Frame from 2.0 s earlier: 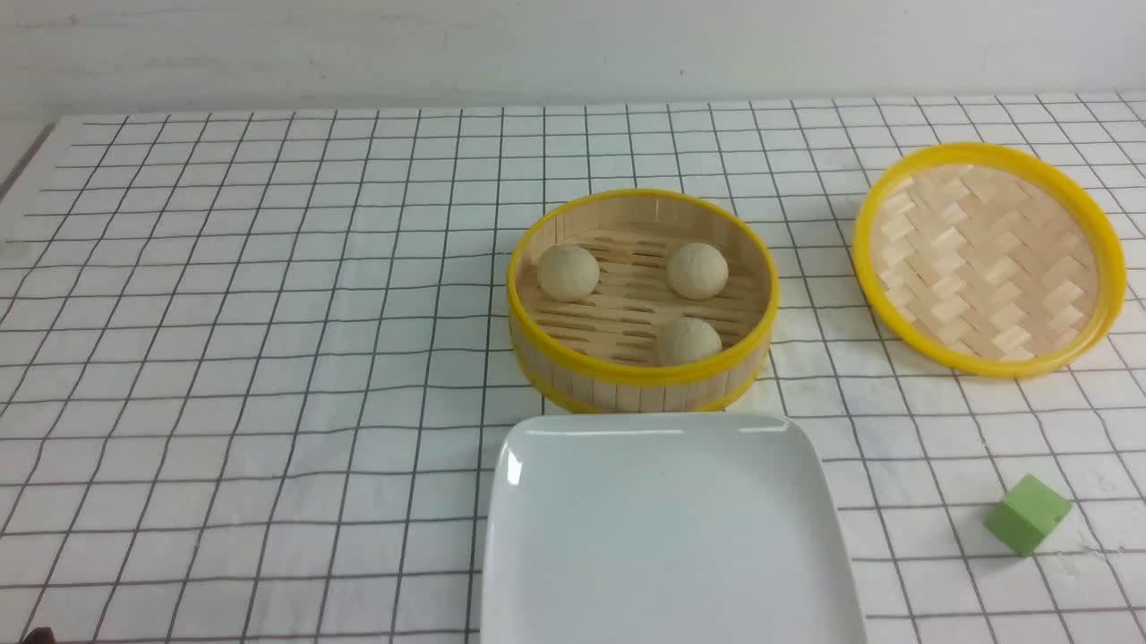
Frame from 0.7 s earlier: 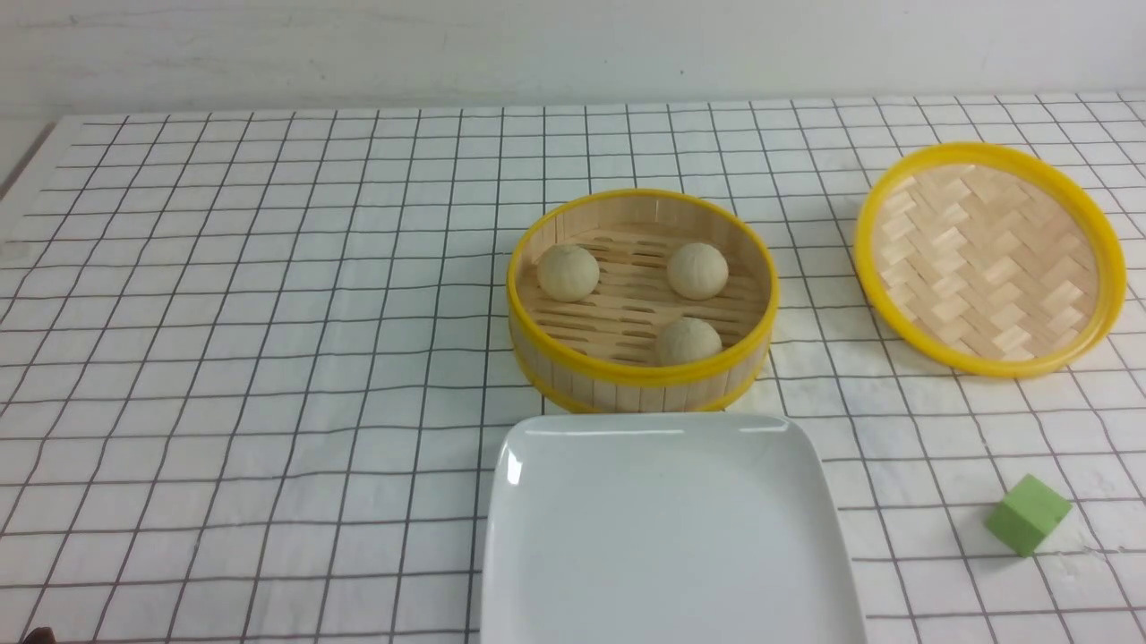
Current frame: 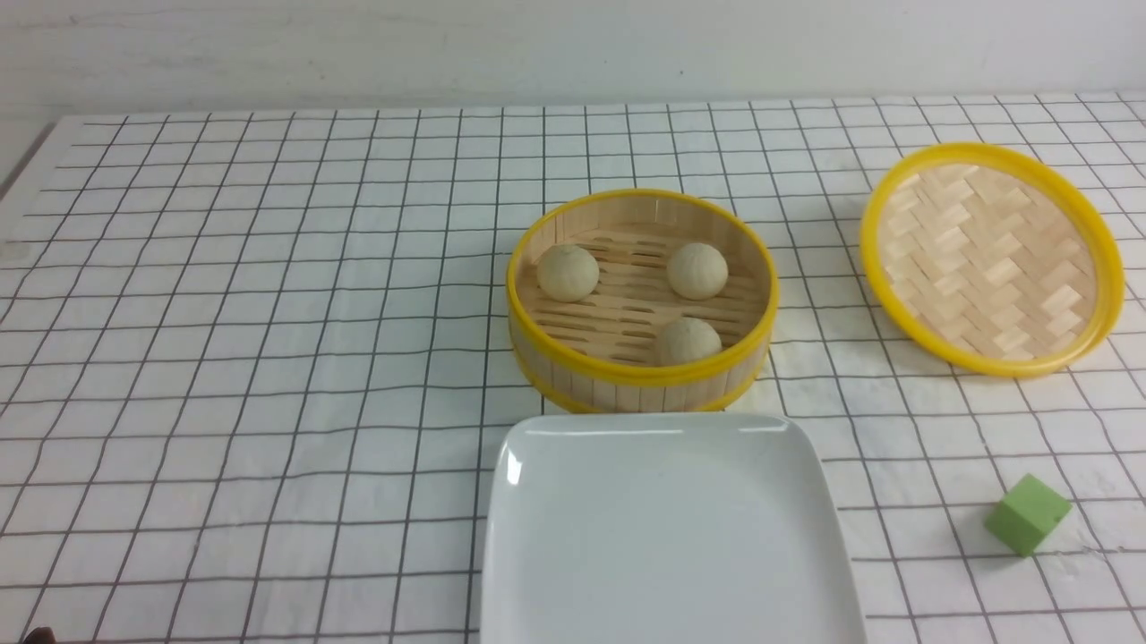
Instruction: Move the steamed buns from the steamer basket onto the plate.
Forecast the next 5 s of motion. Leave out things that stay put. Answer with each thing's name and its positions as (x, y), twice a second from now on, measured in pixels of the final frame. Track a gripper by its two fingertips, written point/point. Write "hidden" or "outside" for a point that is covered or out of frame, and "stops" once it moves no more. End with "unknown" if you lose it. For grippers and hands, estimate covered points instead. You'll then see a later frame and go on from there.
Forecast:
robot's left gripper: outside outside outside outside/(44, 639) (11, 600)/(46, 581) (34, 609)/(78, 576) (11, 563)/(65, 558) outside/(9, 471) (30, 366)/(107, 383) (68, 366)/(141, 384) (104, 303)/(176, 319)
robot's right gripper: outside outside outside outside outside outside outside outside (1124, 353)/outside (1076, 125)/(1108, 110) (921, 159)/(947, 151)

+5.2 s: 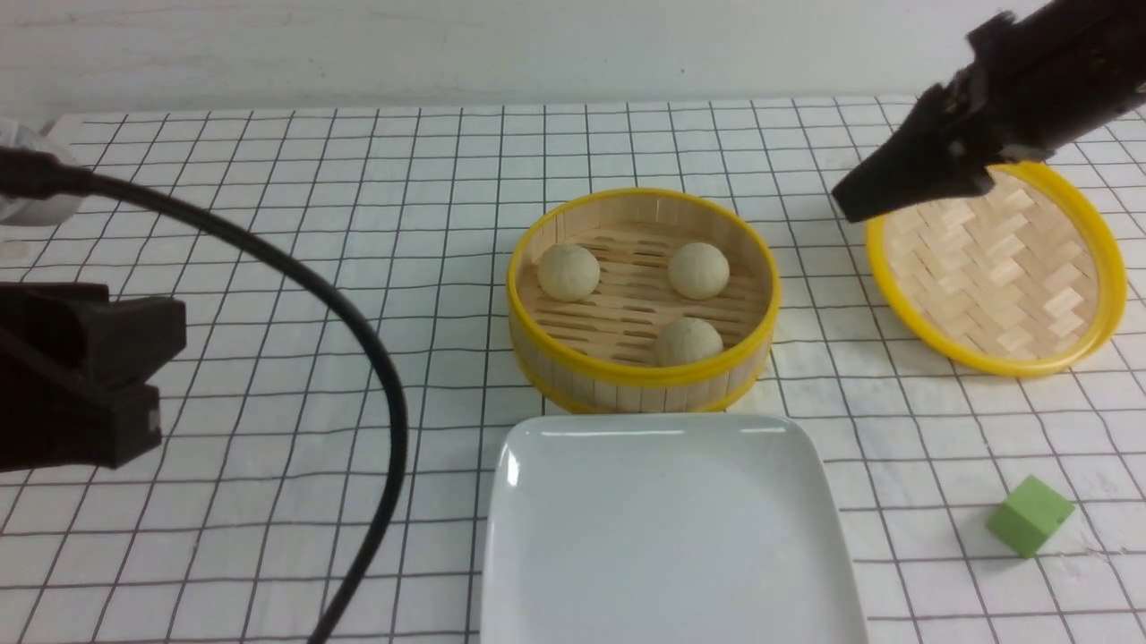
round steamed bun: (698, 270) (698, 270) (698, 270) (699, 271) (702, 272) (706, 272) (744, 175) (755, 275) (757, 435) (770, 462) (782, 490)
robot's right gripper: (840, 206)/(865, 188) (732, 209)/(765, 184) (706, 252)/(738, 230) (673, 265)/(704, 242) (681, 261)/(709, 239) (700, 261)/(701, 260) (740, 129)/(741, 128) (738, 193)/(740, 192) (746, 413)/(748, 412) (752, 426)/(754, 425) (768, 474)/(770, 473)

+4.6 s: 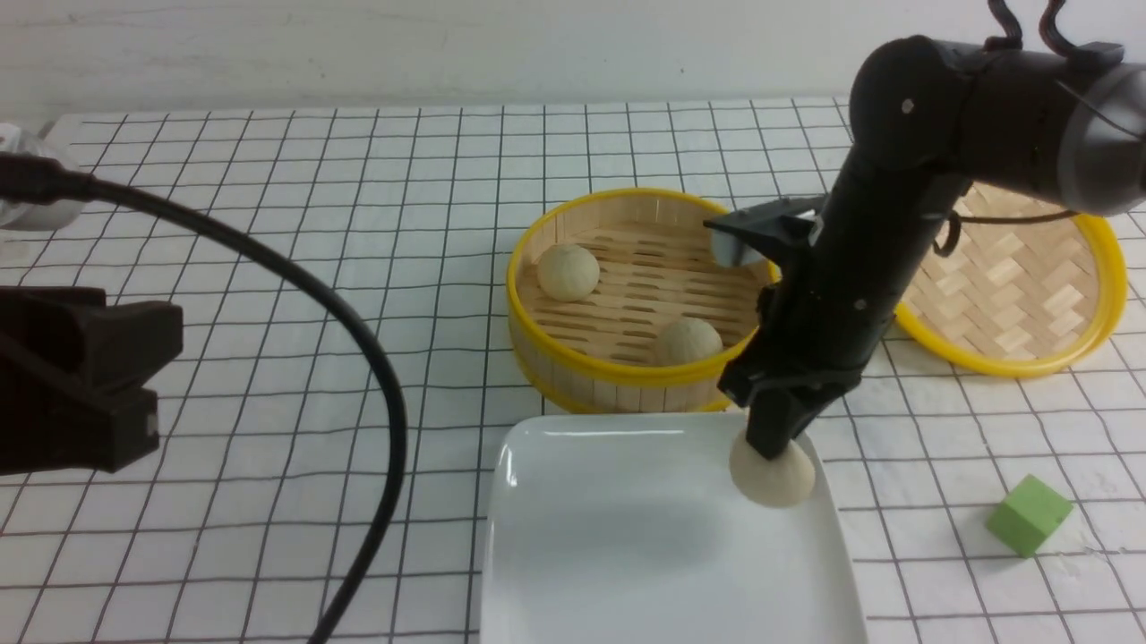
round steamed bun: (772, 467) (784, 495) (783, 519) stops
round steamed bun: (688, 347) (688, 347) (688, 347) (688, 347) (688, 347) (688, 347) (688, 347) (688, 347) (686, 336) (682, 318) (679, 301)
robot's right gripper: (759, 447)/(761, 445) (768, 476)/(771, 475) (749, 479)/(782, 455) (680, 368)/(714, 344) (710, 159)/(752, 129) (720, 201)/(762, 175) (686, 278)/(723, 256) (673, 323)/(707, 301) (664, 335)/(694, 318) (684, 358)/(686, 357) (676, 274)/(677, 273)

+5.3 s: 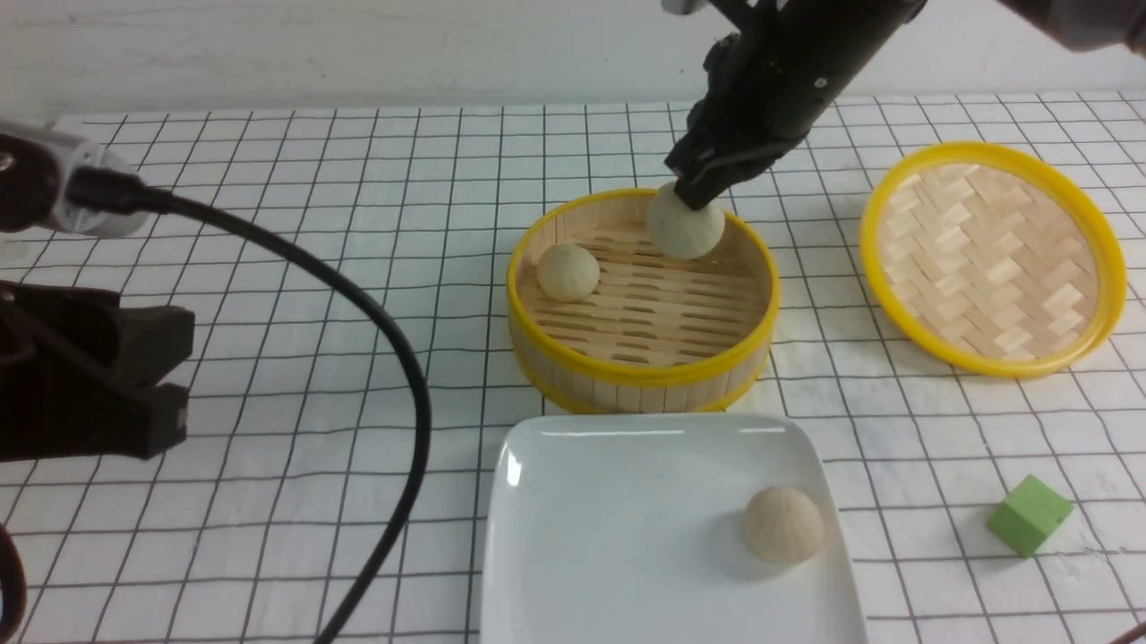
round steamed bun: (686, 220) (682, 269) (695, 417) (702, 502) (702, 532) (700, 542) (702, 538) stops
robot's left gripper: (115, 308)/(185, 328) (124, 282)/(194, 303) (120, 270)/(190, 291) (120, 269)/(190, 291) (120, 269)/(190, 291) (120, 270)/(190, 290) (120, 270)/(190, 290) (122, 254)/(193, 274) (173, 236)/(239, 256) (223, 136)/(288, 155) (376, 93)/(430, 106)
robot's right gripper: (692, 191)/(693, 190) (676, 219)/(677, 219) (708, 419)/(709, 418) (702, 504)/(703, 503) (694, 495)/(696, 494) (688, 518)/(702, 503) (658, 415)/(687, 381) (769, 192)/(809, 146) outside outside outside

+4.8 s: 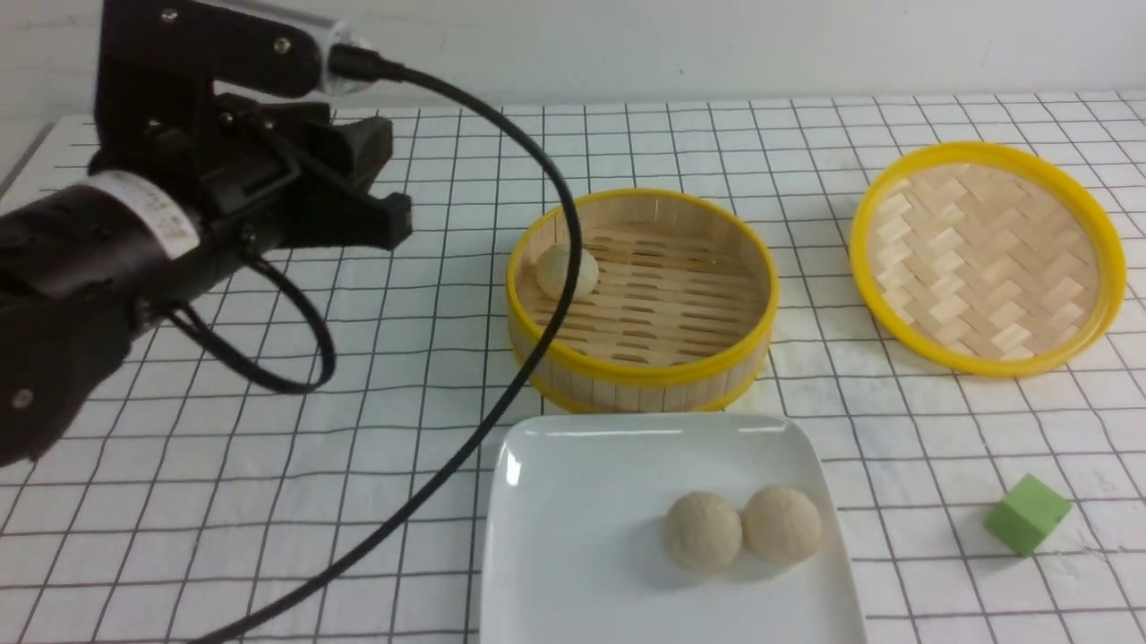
robot's left gripper: (339, 117)/(394, 134) (462, 152)/(507, 167) (488, 200)/(530, 213) (442, 176)/(485, 189) (326, 159)/(364, 169) (267, 144)/(310, 148) (321, 44)/(362, 52) (481, 173)/(512, 178) (550, 205)/(579, 209) (556, 241)/(582, 246) (554, 242)/(580, 248)

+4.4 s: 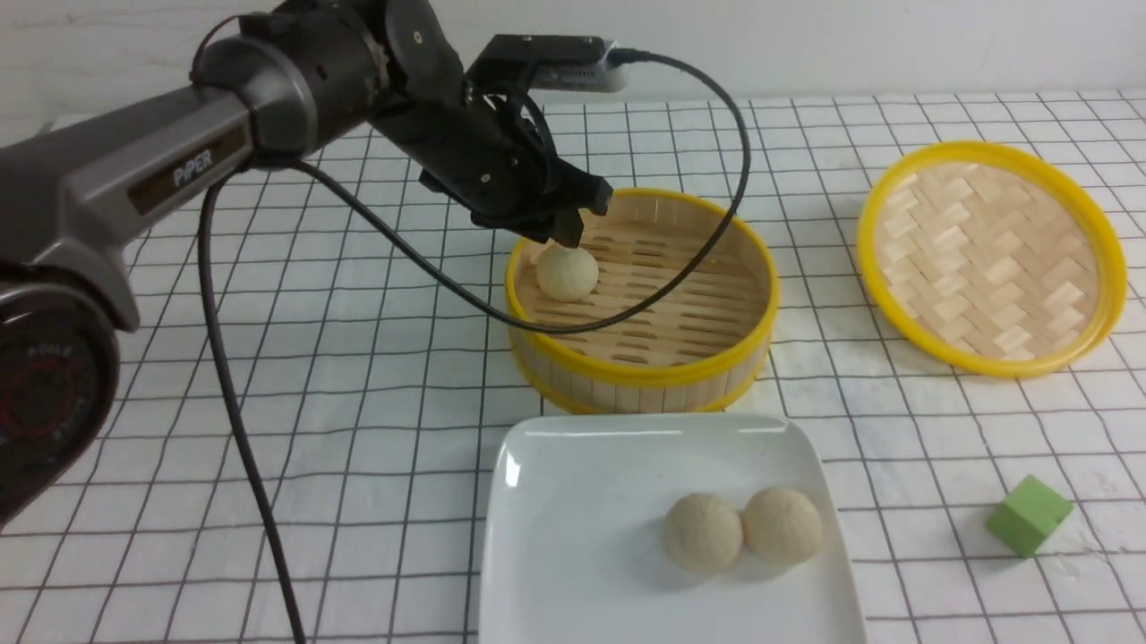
round steamed bun: (568, 272) (573, 256) (578, 240) (591, 175) (578, 95) (557, 419) (573, 526) (581, 531) stops
robot's left gripper: (555, 231)/(582, 236) (553, 245)/(579, 251) (567, 273)/(576, 275) (586, 148)/(588, 148) (581, 79)/(585, 79) (559, 399)/(562, 400) (574, 503)/(577, 504) (584, 507)/(587, 508) (582, 479)/(622, 496) (606, 270)/(667, 292) outside

